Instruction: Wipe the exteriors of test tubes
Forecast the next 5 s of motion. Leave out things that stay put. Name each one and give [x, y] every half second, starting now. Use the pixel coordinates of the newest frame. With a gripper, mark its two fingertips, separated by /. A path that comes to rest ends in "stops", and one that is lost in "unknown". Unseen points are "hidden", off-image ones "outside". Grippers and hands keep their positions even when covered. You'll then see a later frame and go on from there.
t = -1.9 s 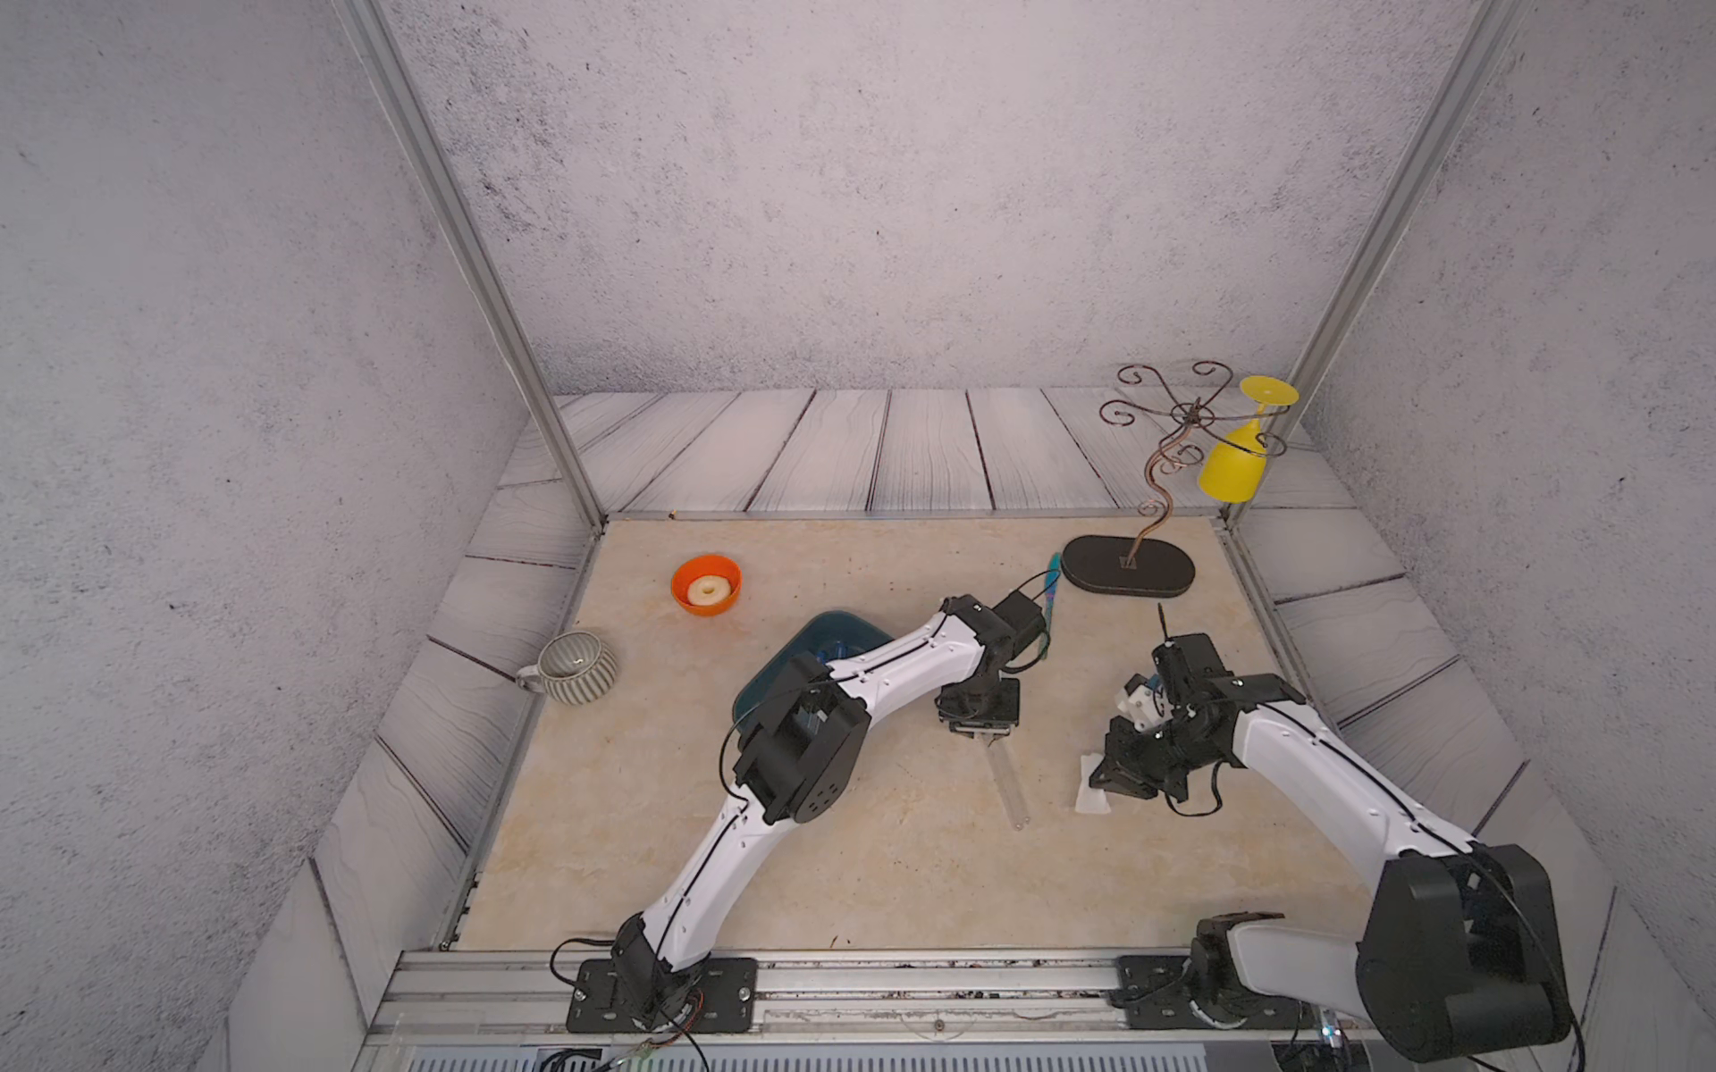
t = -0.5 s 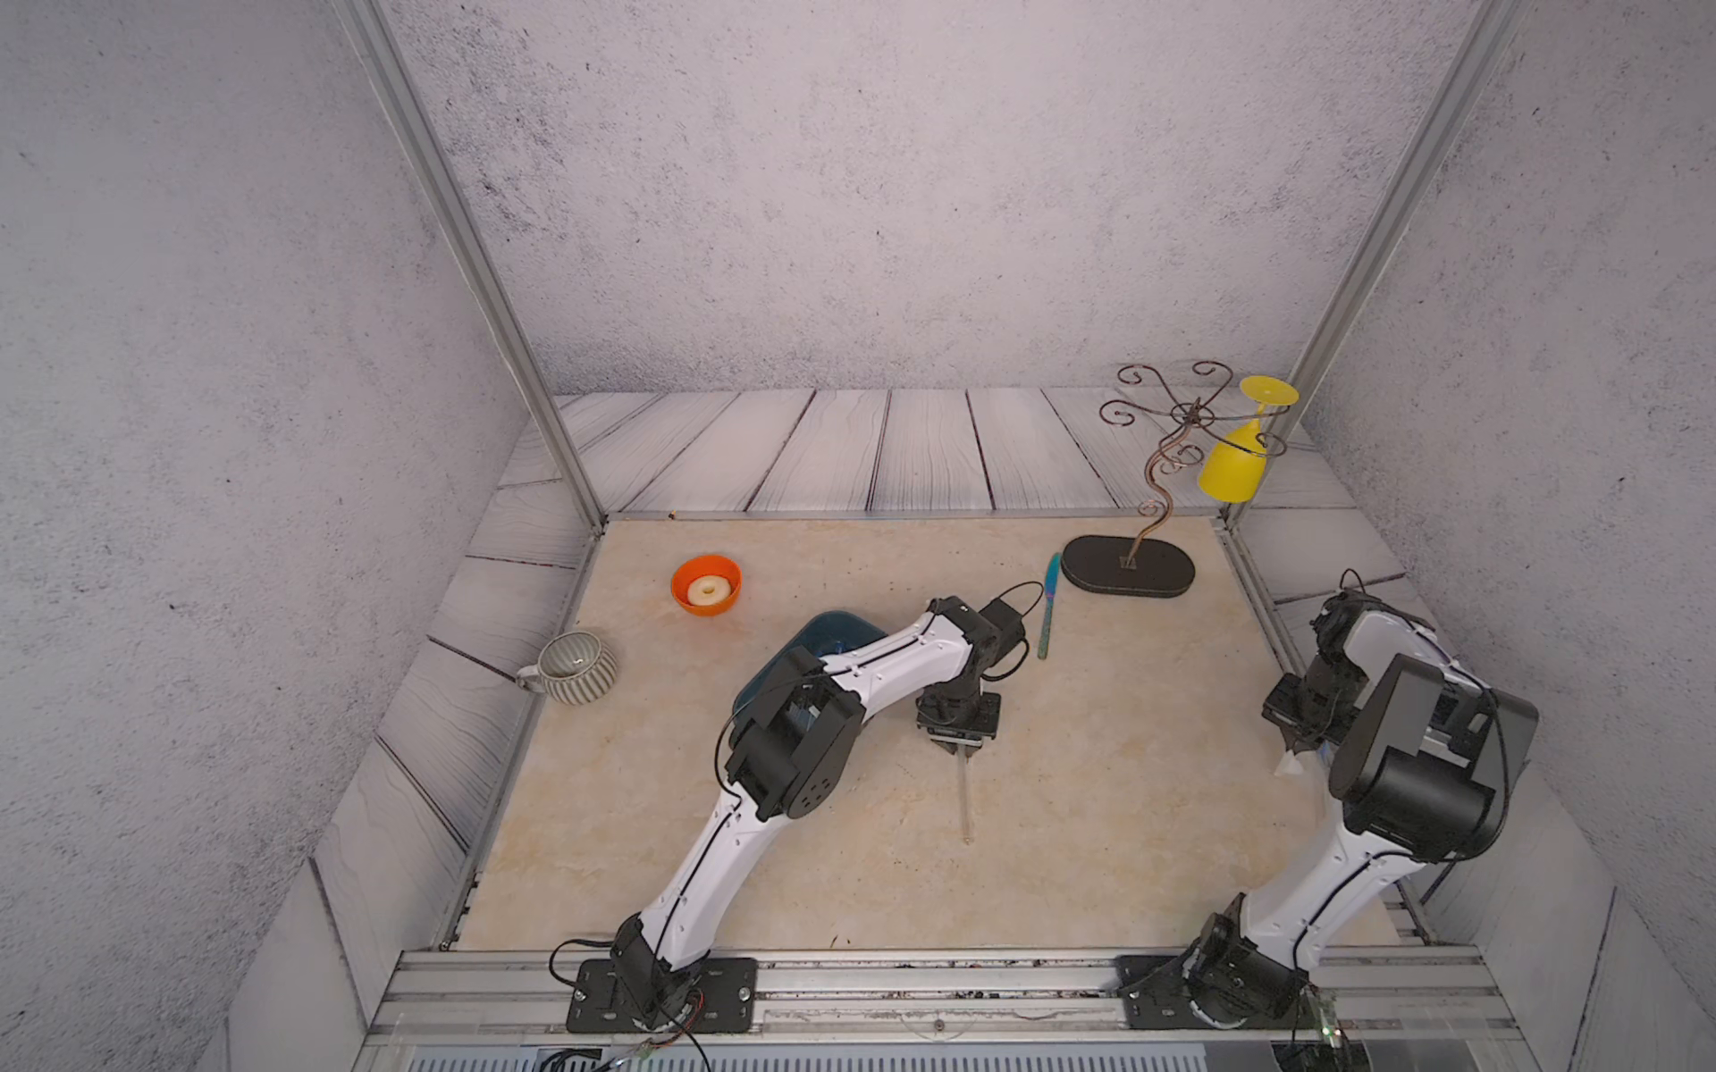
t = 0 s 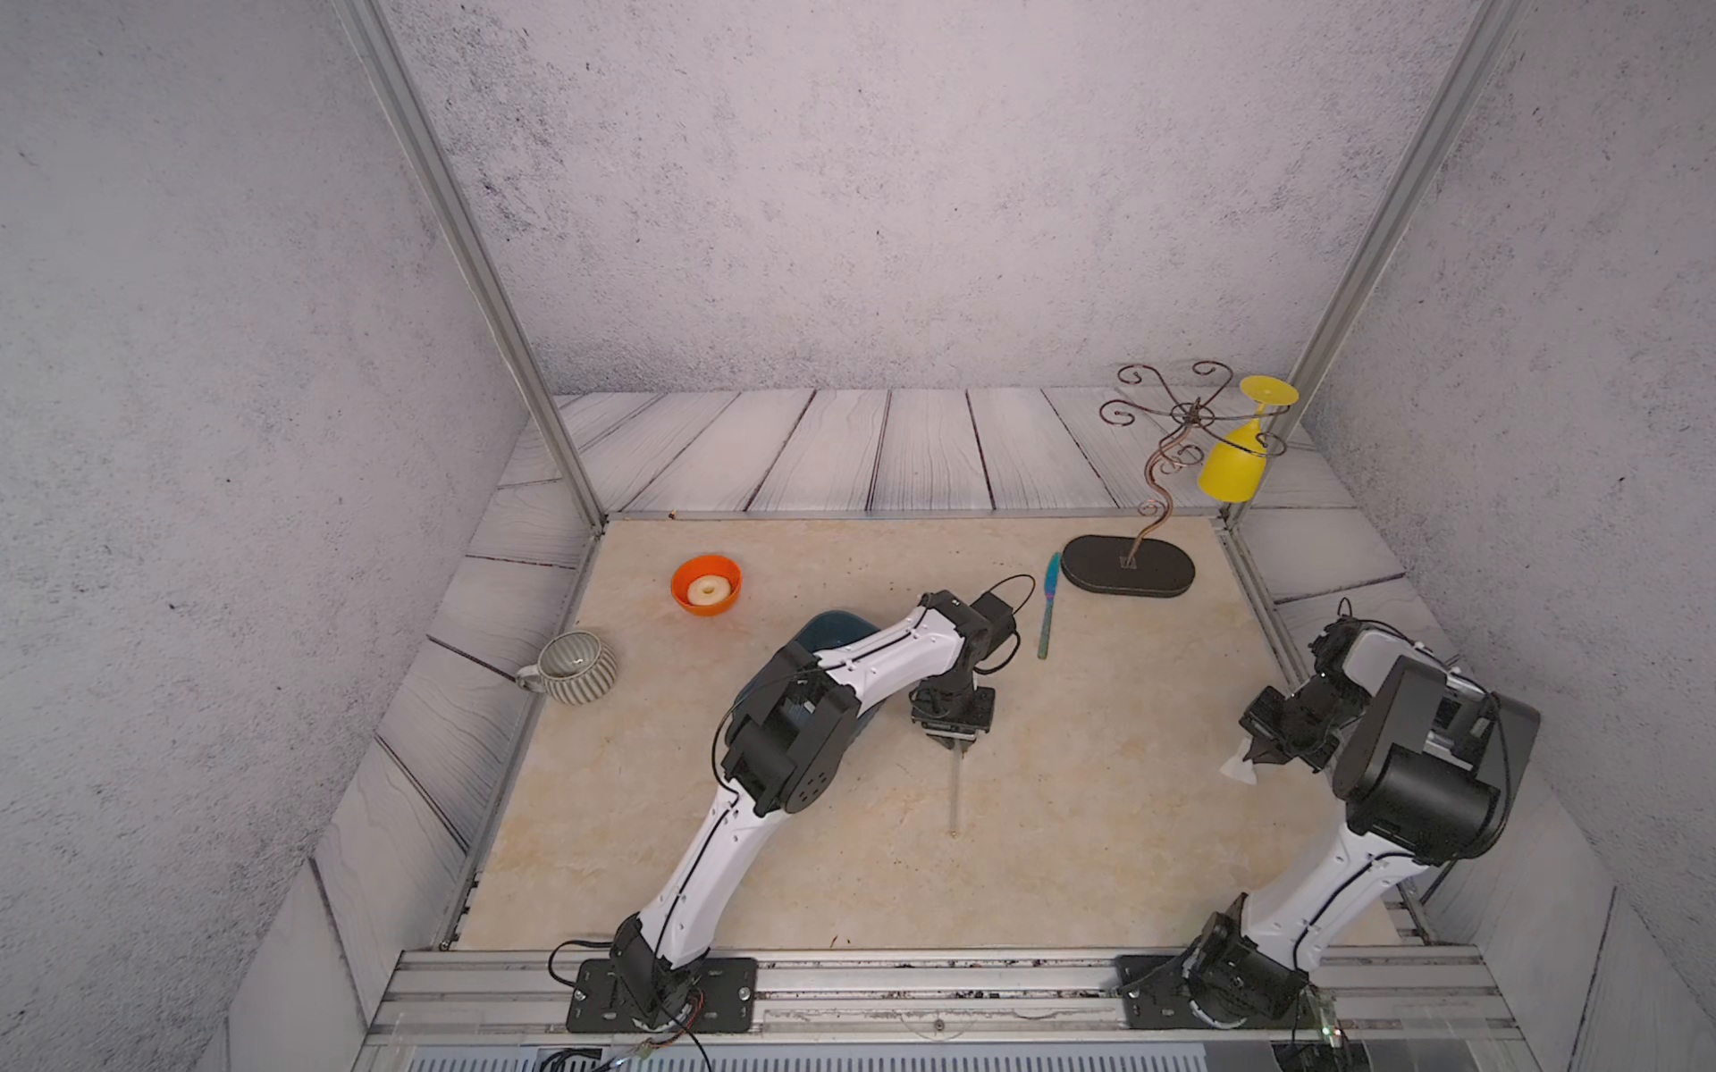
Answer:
clear test tube with blue cap: [955, 785] [957, 785] [964, 773] [975, 749] [977, 737] [973, 730] [971, 725] [970, 721] [969, 713] [970, 704] [974, 693]
white wipe: [1239, 764] [1161, 729] [1121, 757] [1061, 766] [1003, 751] [985, 746] [978, 741] [995, 737] [1022, 731] [1028, 721] [1021, 708]
robot's left gripper: [953, 747]/[968, 750] [957, 749]/[971, 751] [967, 741]/[977, 742] [973, 701]/[984, 700] [968, 700]/[978, 698] [962, 696]/[973, 694] [959, 687]/[970, 684] [961, 687]/[972, 684] [947, 687]/[957, 686] [916, 695]/[965, 688] [921, 669]/[966, 662]
robot's right gripper: [1246, 759]/[1247, 760] [1165, 727]/[1166, 728] [1127, 747]/[1128, 748] [1060, 775]/[1061, 775] [983, 752]/[984, 752] [964, 747]/[965, 747] [981, 741]/[982, 741] [982, 736]/[982, 736] [1007, 742]/[1008, 742] [1044, 692]/[1045, 692] [1026, 678]/[1026, 678]

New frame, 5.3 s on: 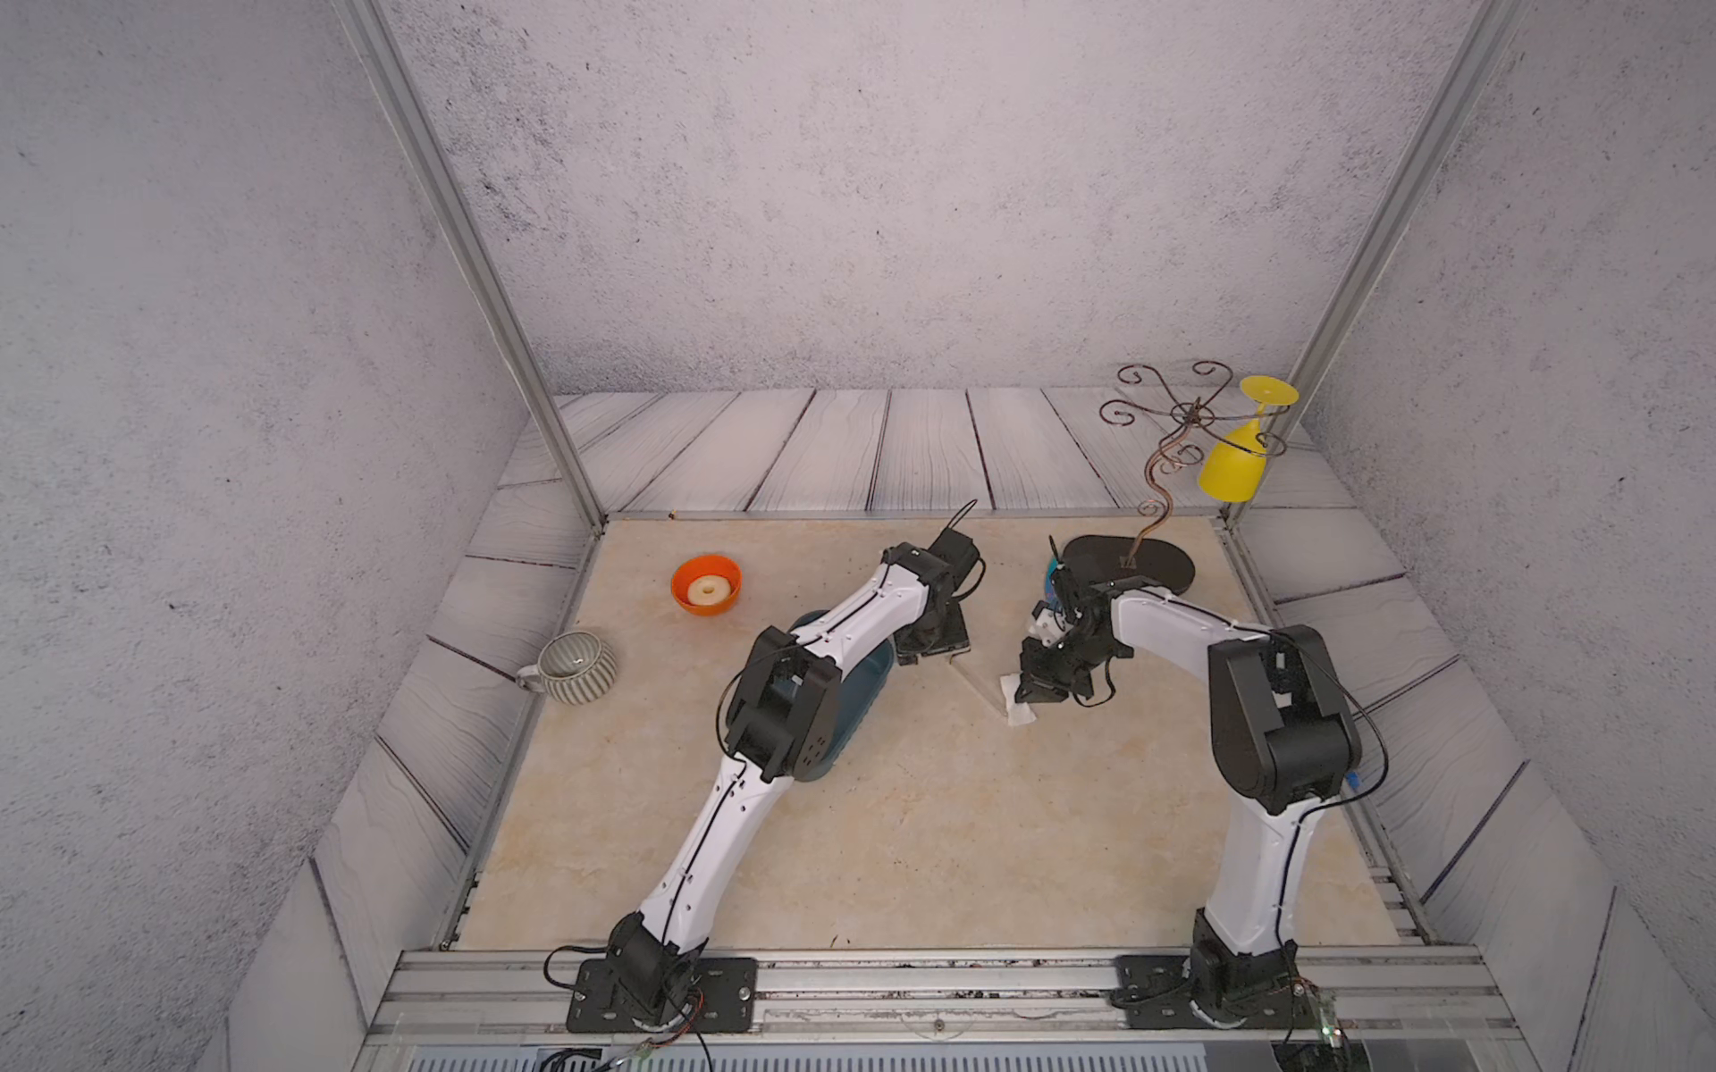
clear test tube with blue cap: [976, 686] [963, 690] [947, 701] [933, 728] stops
white wipe: [1016, 699] [1003, 719] [999, 716] [1013, 743] [980, 744] [962, 734] [960, 734] [953, 745] [950, 746] [951, 732] [944, 708]
robot's left gripper: [917, 661]/[954, 653] [918, 660]/[948, 654] [925, 669]/[941, 666] [924, 694]/[935, 693] stops
robot's right gripper: [1016, 700]/[1016, 700] [1001, 716]/[1002, 716] [998, 718]/[998, 718] [1016, 746]/[1017, 746] [988, 741]/[989, 742] [961, 734]/[961, 734] [958, 735]/[959, 735] [952, 747]/[952, 747] [951, 743]/[952, 744] [955, 729]/[956, 729] [946, 706]/[947, 706]

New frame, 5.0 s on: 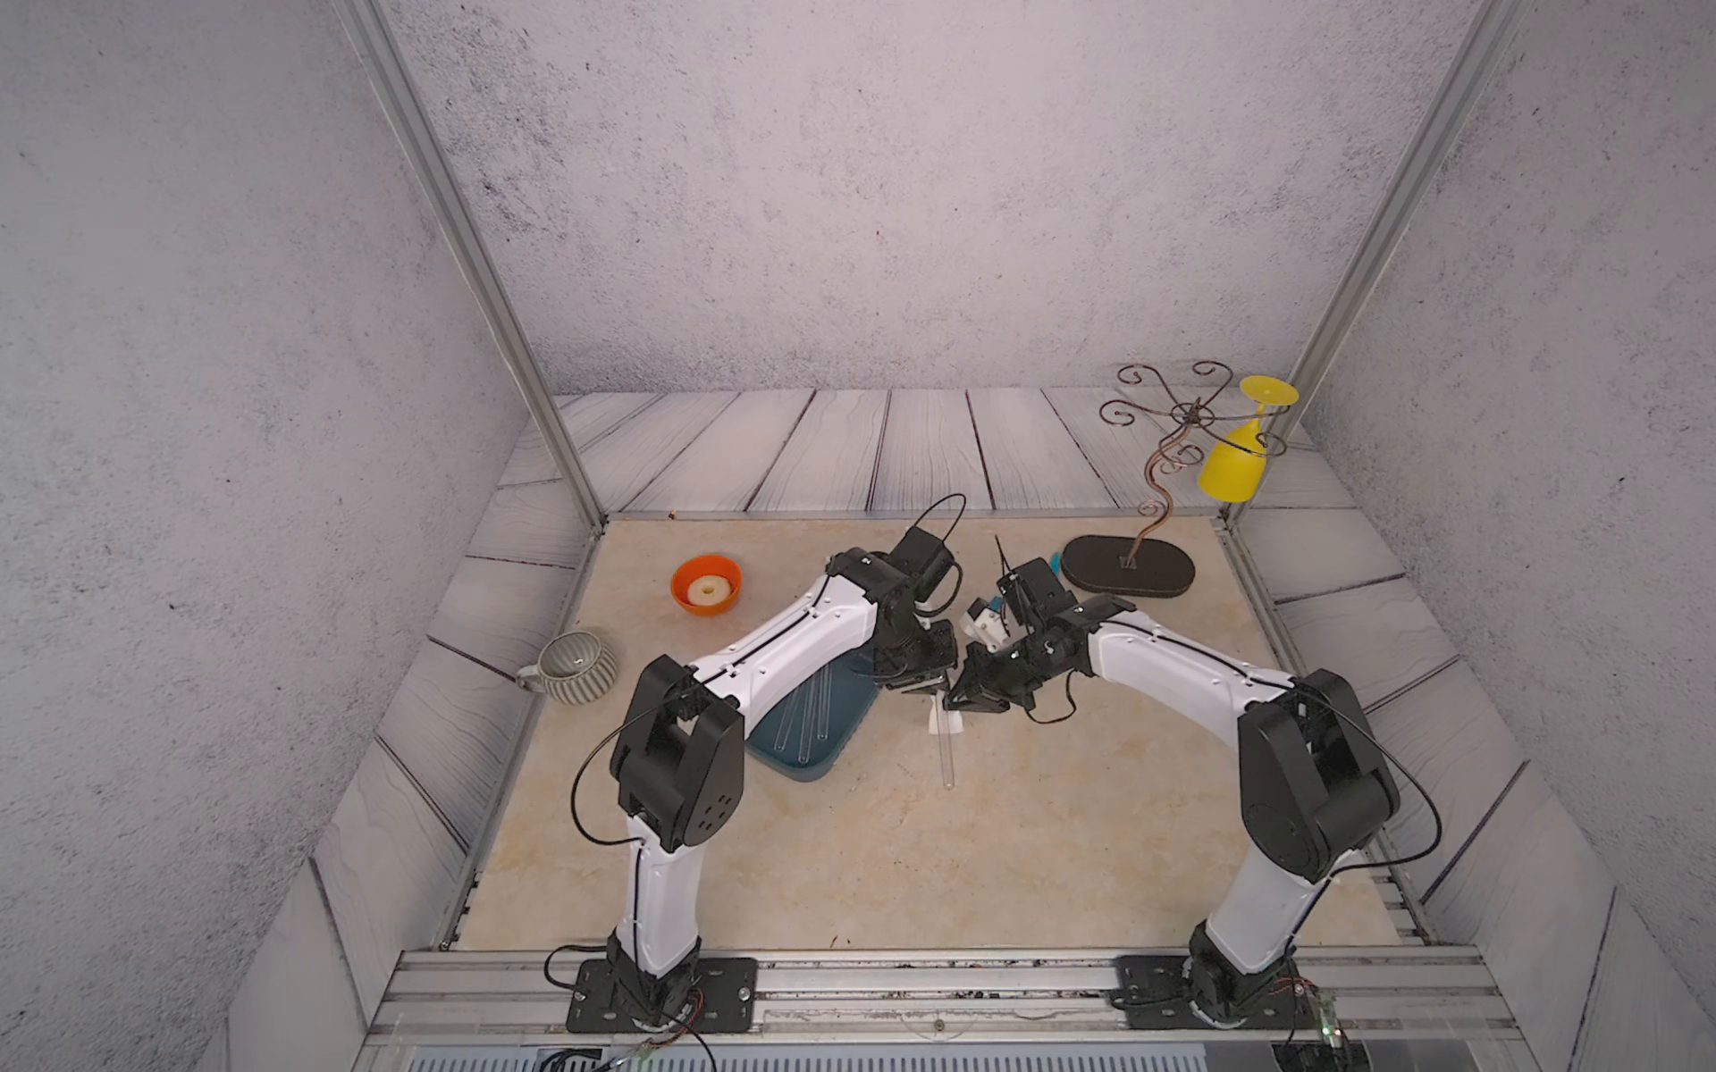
clear test tube with blue cap: [944, 737] [942, 725] [922, 709] [837, 686] [793, 696] stops
white wipe: [944, 708] [941, 721] [946, 729] [983, 725] [1013, 755] [1010, 752] [1003, 744] [990, 739] [977, 734] stops
robot's left gripper: [937, 690]/[948, 688] [935, 668]/[946, 665] [928, 669]/[939, 667] [807, 633]/[818, 632] [793, 652]/[803, 652] [778, 650]/[829, 650] [840, 651]/[887, 652] [927, 698]/[968, 690] [947, 724]/[982, 709] [952, 722]/[983, 708] [968, 716]/[973, 714]
robot's right gripper: [946, 706]/[947, 706] [960, 731]/[960, 731] [939, 730]/[940, 730] [996, 722]/[996, 723] [1015, 755]/[1015, 755] [999, 749]/[1031, 761] [1008, 742]/[1040, 750] [990, 746]/[992, 748] [972, 722]/[972, 722] stops

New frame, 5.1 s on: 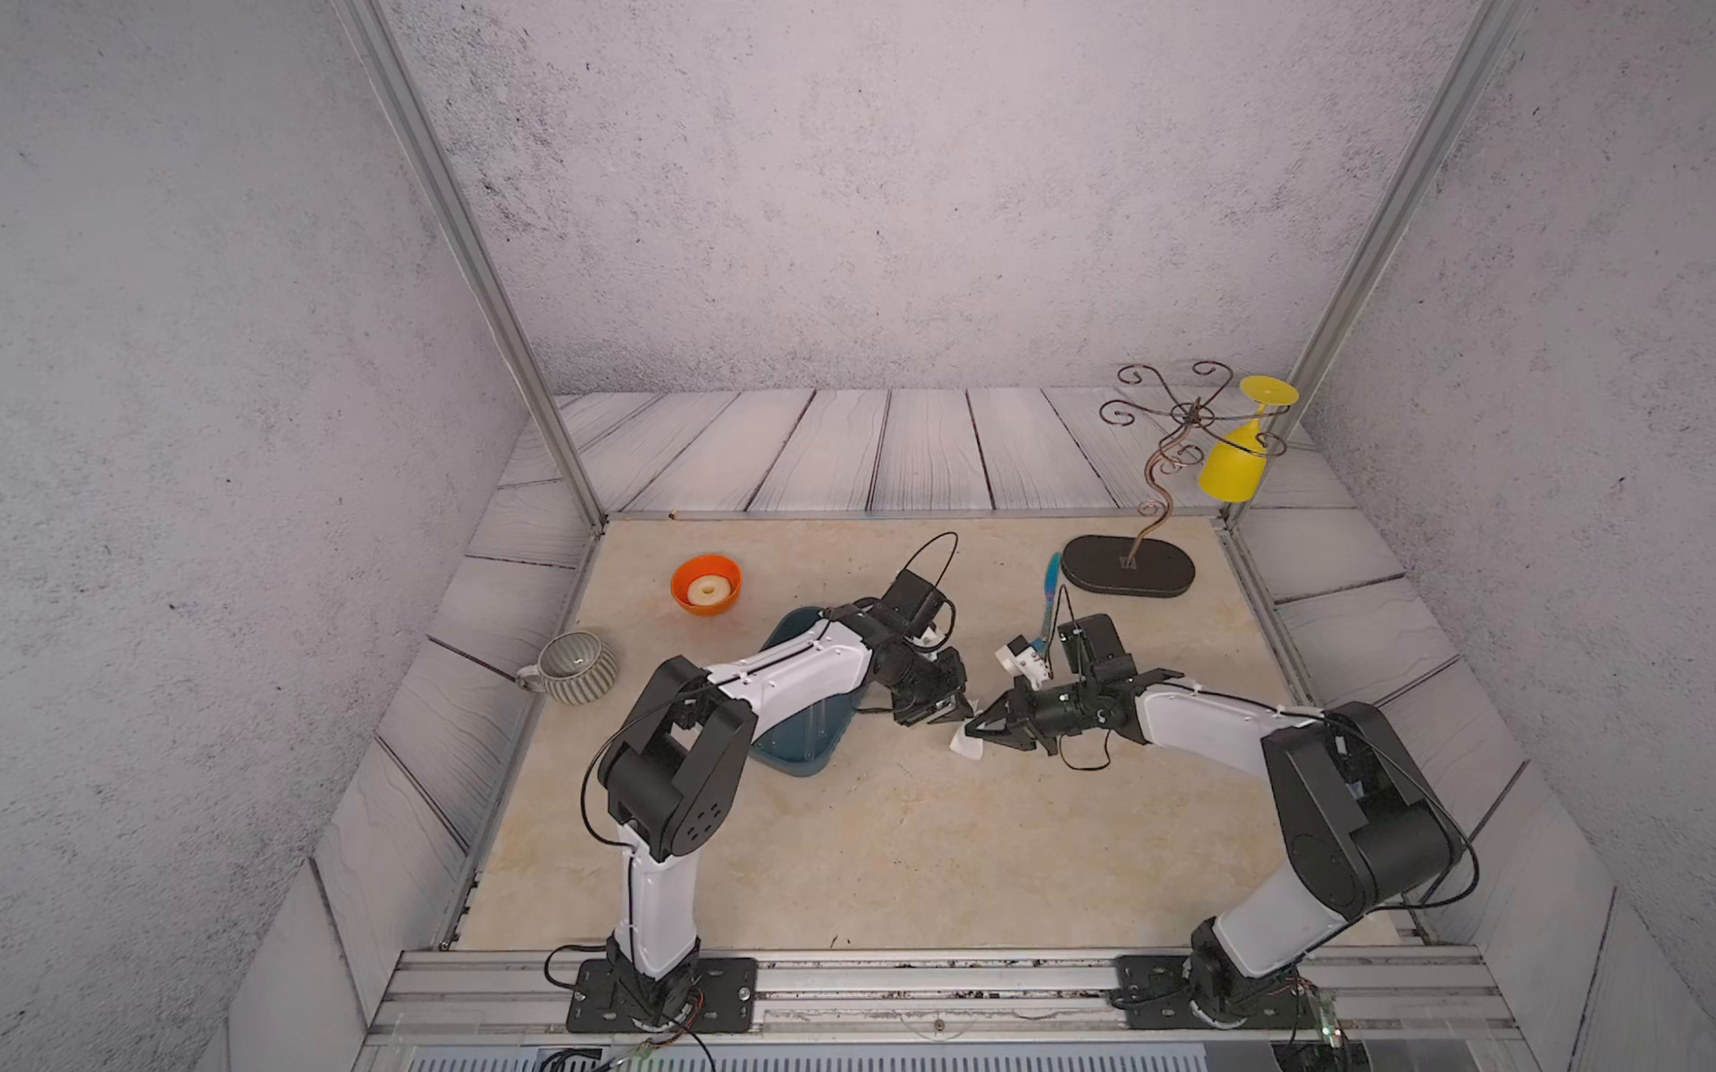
white wipe: [968, 737] [944, 742] [921, 742] stops
robot's left gripper: [969, 716]/[972, 714] [944, 722]/[949, 720] [906, 735]/[957, 720] [902, 731]/[955, 721] [902, 721]/[954, 714] [902, 725]/[952, 718] [890, 727]/[936, 719] [883, 719]/[931, 709] [877, 725]/[924, 716] stops
robot's right gripper: [967, 731]/[967, 731] [993, 728]/[1029, 745] [1183, 729]/[1256, 758] [1286, 768]/[1354, 813] [1326, 764]/[1381, 816] [1329, 778]/[1394, 820] [1343, 797]/[1396, 821] [1344, 803]/[1401, 822] [1351, 766]/[1401, 772] [1334, 770]/[1376, 777] [1341, 780]/[1367, 786]

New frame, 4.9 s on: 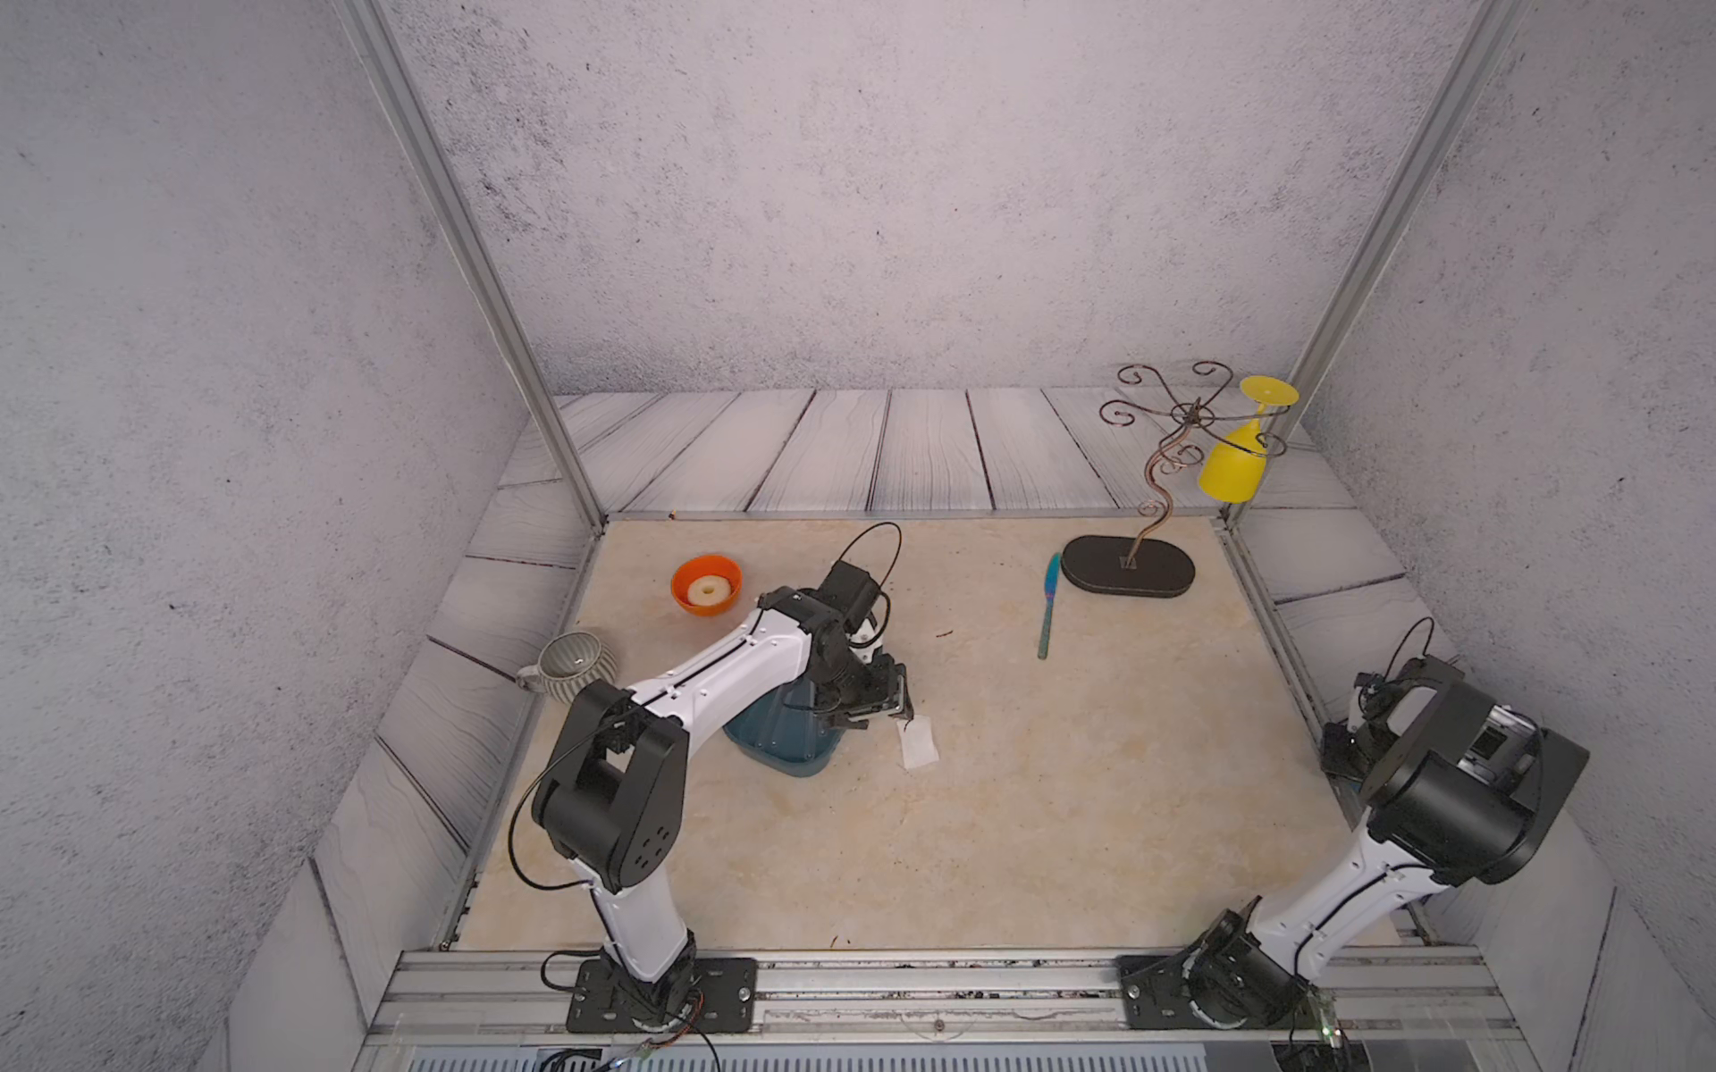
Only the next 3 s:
robot's left gripper: [867, 725]/[911, 716] [868, 724]/[911, 715] [861, 709]/[908, 701] [789, 659]/[845, 650] [665, 700]/[734, 700] [664, 659]/[730, 659] [654, 653]/[719, 650]
robot's right gripper: [1338, 776]/[1366, 783] [1358, 812]/[1383, 818] [1348, 730]/[1407, 745] [1187, 634]/[1253, 648] [1123, 647]/[1189, 652] stops

